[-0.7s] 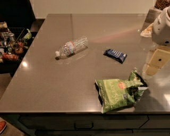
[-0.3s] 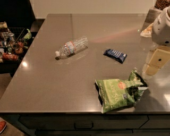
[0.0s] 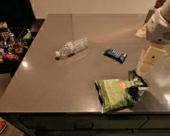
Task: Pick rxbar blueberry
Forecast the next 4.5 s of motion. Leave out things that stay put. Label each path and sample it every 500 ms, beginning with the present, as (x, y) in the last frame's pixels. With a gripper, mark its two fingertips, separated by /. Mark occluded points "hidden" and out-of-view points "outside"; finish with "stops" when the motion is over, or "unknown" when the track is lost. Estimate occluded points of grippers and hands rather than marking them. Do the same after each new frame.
blue RXBAR snack bar: (115, 56) (115, 56) (115, 56) (115, 56) (115, 56) (115, 56) (114, 56) (113, 51) (112, 47) (111, 43)
robot gripper: (140, 75)/(139, 65) (129, 68)/(129, 59) (122, 65)/(123, 56) (116, 64)/(118, 55) (114, 62)/(116, 54) (114, 61)/(116, 54) (113, 59)/(115, 54) (112, 55)/(114, 51) (112, 51)/(113, 47) (110, 48)/(112, 43)

